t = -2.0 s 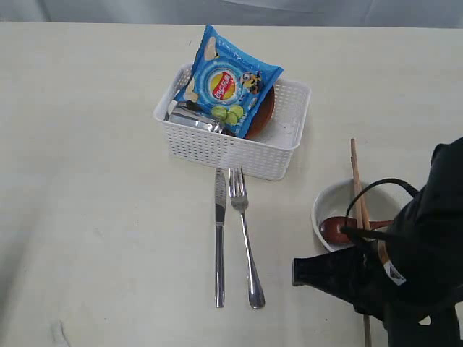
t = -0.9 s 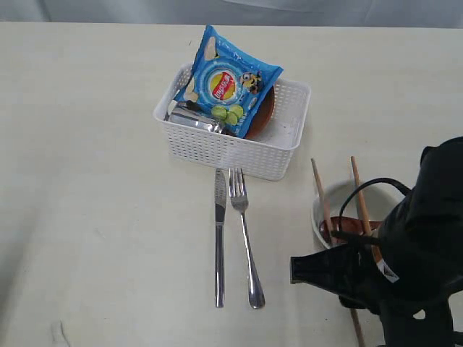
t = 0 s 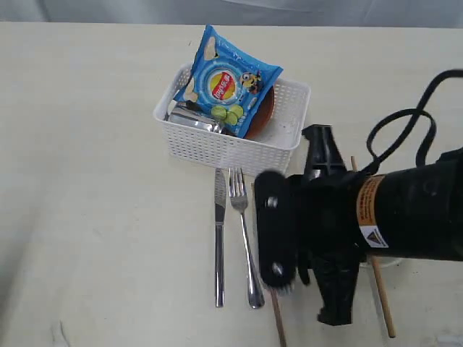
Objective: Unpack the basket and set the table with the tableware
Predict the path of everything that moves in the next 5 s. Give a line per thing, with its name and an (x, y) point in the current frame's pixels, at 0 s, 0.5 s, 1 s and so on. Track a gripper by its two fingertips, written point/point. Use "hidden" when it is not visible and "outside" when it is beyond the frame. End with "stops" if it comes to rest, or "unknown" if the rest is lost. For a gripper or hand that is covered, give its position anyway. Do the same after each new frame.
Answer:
wooden chopstick: (268, 270) (268, 270) (268, 270) (268, 270) (268, 270) (256, 272) (273, 250) (312, 238) (350, 242) (388, 247) (381, 244)
metal fork: (245, 238) (245, 238) (245, 238) (245, 238) (245, 238) (218, 242) (175, 251) (156, 257) stops
metal table knife: (219, 238) (219, 238) (219, 238) (219, 238) (219, 238) (197, 243) (143, 264) (114, 277) stops
robot's right gripper: (282, 240)/(278, 203) (267, 309)/(300, 291) outside/(301, 335) (266, 346)/(298, 333) (270, 334)/(301, 321) (263, 339)/(289, 328) (290, 330)/(295, 327) (343, 261)/(349, 260) (404, 293)/(409, 292) (407, 309)/(413, 309) (396, 304)/(401, 304)

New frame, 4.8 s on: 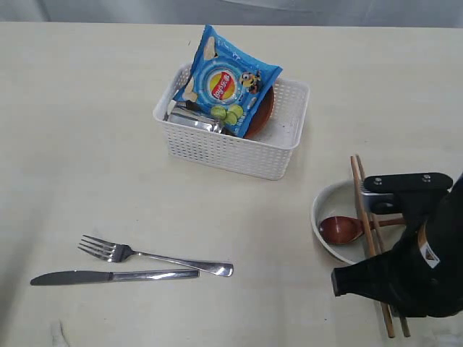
metal fork: (156, 257) (156, 257) (156, 257) (156, 257) (156, 257) (156, 257) (156, 257) (156, 257) (156, 257) (161, 259) (228, 225)
metal table knife: (114, 277) (114, 277) (114, 277) (114, 277) (114, 277) (114, 277) (114, 277) (114, 277) (114, 278) (111, 288) (111, 288)
robot's right gripper: (400, 309)/(406, 308) (395, 304)/(401, 304) (396, 301)/(402, 301) (402, 305)/(407, 304) (396, 309)/(431, 307) (359, 233)/(394, 226) (162, 253)/(188, 232) (132, 279)/(151, 254) (137, 266)/(152, 241) (152, 256)/(154, 253) (219, 219)/(221, 216)

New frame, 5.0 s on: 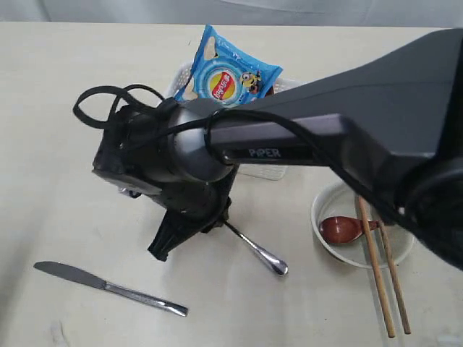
metal fork: (228, 225) (239, 242) (239, 244) (236, 242) (233, 240) (236, 240) stops
metal table knife: (111, 288) (111, 288) (111, 288) (111, 288) (111, 288) (111, 288) (111, 288) (111, 288) (111, 287) (143, 264) (185, 249)
robot's right gripper: (219, 219)/(221, 216) (237, 226)/(241, 225) (231, 220)/(234, 220) (233, 230)/(237, 230) (228, 221)/(231, 221) (221, 224)/(247, 224) (165, 211)/(197, 194) (112, 296)/(137, 263) (121, 312)/(139, 276) (142, 287)/(149, 278) (197, 234)/(207, 229)

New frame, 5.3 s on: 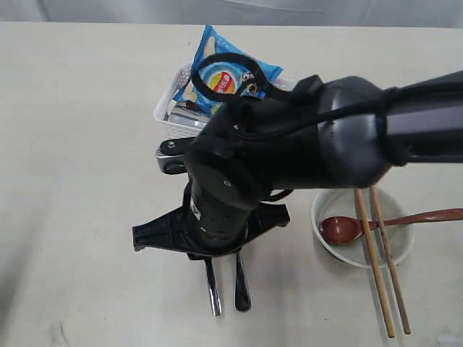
metal table knife: (205, 244) (203, 246) (209, 249) (213, 249) (211, 248) (210, 246) (209, 245) (209, 246) (208, 248) (212, 246) (217, 242)
robot's right gripper: (201, 249)/(210, 247) (198, 249)/(208, 248) (203, 255)/(213, 254) (208, 254)/(218, 253) (208, 253)/(218, 252) (177, 234)/(213, 227) (192, 262)/(224, 250) (200, 259)/(209, 258) (203, 258)/(212, 258) (210, 252)/(220, 251) (216, 250)/(226, 250)

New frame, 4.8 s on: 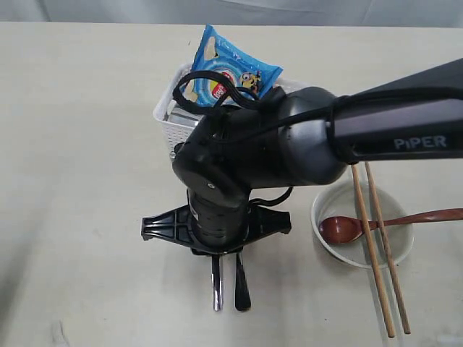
metal table knife: (216, 239) (221, 249) (217, 246) stops
blue bag of chips: (226, 83) (226, 83) (226, 83) (226, 83) (226, 83) (226, 83) (226, 78) (224, 65) (223, 52) (180, 101) (109, 192)
robot's right gripper: (211, 247)/(221, 247) (217, 258)/(226, 257) (210, 254)/(220, 254) (209, 254)/(221, 253) (172, 205)/(210, 203) (238, 78)/(289, 75) (235, 79)/(272, 60) (232, 85)/(260, 63) (244, 63)/(246, 61) outside (117, 154)/(118, 153)

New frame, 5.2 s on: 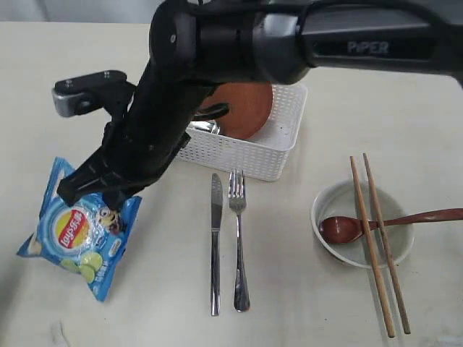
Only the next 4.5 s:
blue bag of chips: (80, 228) (97, 236) (104, 235) stops
brown round plate: (229, 97) (229, 97) (229, 97) (229, 97) (228, 93) (233, 63) (305, 34) (345, 45) (338, 79) (330, 113)
white plastic basket: (229, 121) (229, 121) (229, 121) (229, 121) (228, 119) (228, 115) (229, 115) (227, 115) (223, 115) (220, 116)
shiny metal cup: (192, 124) (192, 124) (192, 124) (192, 124) (192, 120) (199, 110) (207, 105) (208, 104) (205, 104) (202, 104)
robot's right gripper: (108, 196)/(109, 196) (109, 171)/(144, 147) (235, 50)/(269, 37) (228, 73)/(254, 54) (234, 67)/(244, 59) (240, 38)/(247, 32) outside (423, 58)/(433, 60) (364, 95)/(371, 98) (357, 107)/(367, 111)

